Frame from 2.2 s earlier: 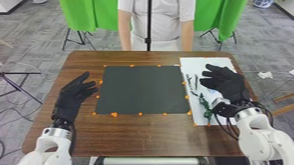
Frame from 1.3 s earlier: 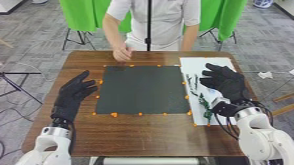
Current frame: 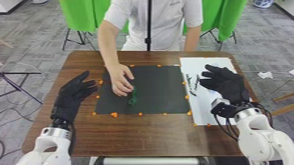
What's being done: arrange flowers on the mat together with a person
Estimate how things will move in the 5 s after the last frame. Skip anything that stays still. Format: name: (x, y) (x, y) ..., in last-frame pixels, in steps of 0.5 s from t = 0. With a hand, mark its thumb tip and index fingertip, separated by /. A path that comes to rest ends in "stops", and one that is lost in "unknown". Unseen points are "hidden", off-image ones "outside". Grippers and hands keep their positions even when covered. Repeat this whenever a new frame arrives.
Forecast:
dark green leafy sprig: (133, 96) (118, 100) stops
forked yellow-green sprig: hidden hidden hidden hidden (236, 107) (236, 107) (236, 107) (236, 107) (235, 99) (210, 86) (160, 78)
left robot hand: (97, 88)/(89, 71) (97, 88)/(88, 71) (97, 88)/(88, 71) (97, 88)/(88, 71) (96, 87)/(87, 71) (94, 86)/(85, 69) stops
right robot hand: (199, 82)/(205, 66) (199, 82)/(205, 66) (199, 82)/(204, 66) (202, 82)/(207, 66) (221, 87)/(221, 68) (242, 96)/(240, 78) (241, 105)/(243, 91) (240, 114)/(246, 105) (241, 107)/(247, 98) (216, 92)/(221, 83) (165, 83)/(168, 73)
person's hand: (134, 78)/(133, 88) (123, 87)/(119, 95) (120, 83)/(119, 89) (127, 40)/(123, 46) outside outside outside outside outside outside outside

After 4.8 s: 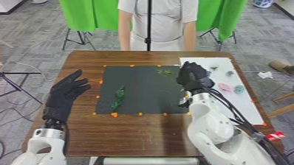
forked yellow-green sprig: (172, 74) (143, 83) (140, 90) (137, 97) (136, 102) (138, 103) stops
left robot hand: (90, 86)/(81, 70) (94, 84)/(85, 68) (98, 83)/(90, 66) (103, 81)/(96, 64) (104, 80)/(97, 64) (101, 83)/(93, 66) (97, 85)/(89, 69) (97, 84)/(89, 68) (96, 84)/(88, 68) (95, 84)/(86, 68) (94, 85)/(84, 68)
right robot hand: (177, 81)/(181, 71) (147, 86)/(150, 77) (141, 92)/(143, 82) (135, 97)/(137, 88) (129, 99)/(133, 89) (132, 96)/(140, 84) (139, 97)/(151, 86) (136, 105)/(146, 94) (134, 108)/(145, 97) (153, 101)/(157, 89) (183, 91)/(181, 76)

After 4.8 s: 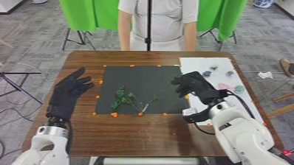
dark V-shaped twig: hidden (192, 85) (192, 85) (192, 85) (177, 93) (164, 99) stops
light blue flower: hidden hidden hidden hidden hidden hidden hidden (211, 89) (211, 89) (212, 89) (199, 88)
right robot hand: (179, 96)/(171, 82) (190, 83)/(196, 67) (190, 92)/(199, 70) (197, 92)/(204, 71) (197, 92)/(204, 71) (197, 92)/(205, 71) (199, 92)/(205, 72) (204, 92)/(206, 74) (206, 91)/(208, 78) (207, 91)/(211, 81) (197, 90)/(200, 82)
person's hand: outside outside (126, 38)/(122, 43) (184, 73)/(181, 79) (173, 84)/(170, 89) (163, 89)/(160, 93) (161, 78)/(158, 82) outside outside outside outside

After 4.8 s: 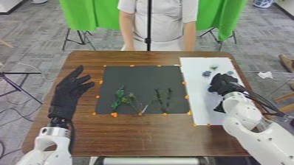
light blue flower: (212, 89) (180, 87) (148, 84) (122, 84) (117, 92) (111, 101) stops
left robot hand: (94, 83)/(83, 66) (94, 82)/(83, 64) (95, 80)/(83, 62) (95, 77)/(84, 59) (99, 71)/(88, 52) (103, 65)/(92, 45) (95, 73)/(83, 54) (86, 81)/(73, 63) (87, 83)/(74, 65) (89, 85)/(76, 67) (89, 85)/(76, 67)
right robot hand: (209, 90)/(213, 83) (179, 89)/(181, 81) (149, 87)/(148, 78) (124, 87)/(121, 77) (117, 91)/(113, 81) (111, 96)/(104, 86) (145, 74)/(140, 59) (179, 51)/(175, 32) (192, 79)/(198, 57) (194, 91)/(201, 70) (195, 91)/(201, 69)

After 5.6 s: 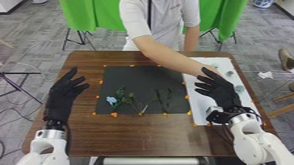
pink flower: hidden (149, 55) (122, 77) (122, 81) stops
right robot hand: (195, 90)/(202, 68) (195, 90)/(203, 69) (195, 91)/(202, 70) (196, 91)/(202, 70) (213, 89)/(214, 73) (242, 87)/(234, 77) (241, 92)/(234, 86) (237, 93)/(233, 88) (218, 85)/(213, 78) (181, 76)/(176, 69) (126, 87)/(123, 79)
person's hand: (224, 80)/(222, 86) (151, 54)/(147, 58) (119, 72)/(118, 77) (123, 53)/(121, 59) outside outside outside outside outside outside outside

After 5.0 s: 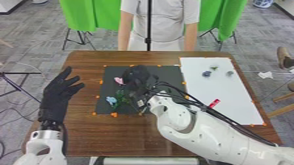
dark blue flower: (207, 74) (207, 74) (207, 74) (207, 74) (207, 74) (207, 74) hidden hidden hidden hidden (168, 85)
right robot hand: (126, 87)/(123, 79) (124, 92)/(120, 83) (125, 95)/(121, 86) (125, 97)/(120, 87) (123, 99)/(118, 89) (123, 89)/(116, 80) (144, 79)/(140, 68) (176, 74)/(179, 59) (201, 72)/(210, 53) (199, 77)/(207, 59) (197, 83)/(204, 65)

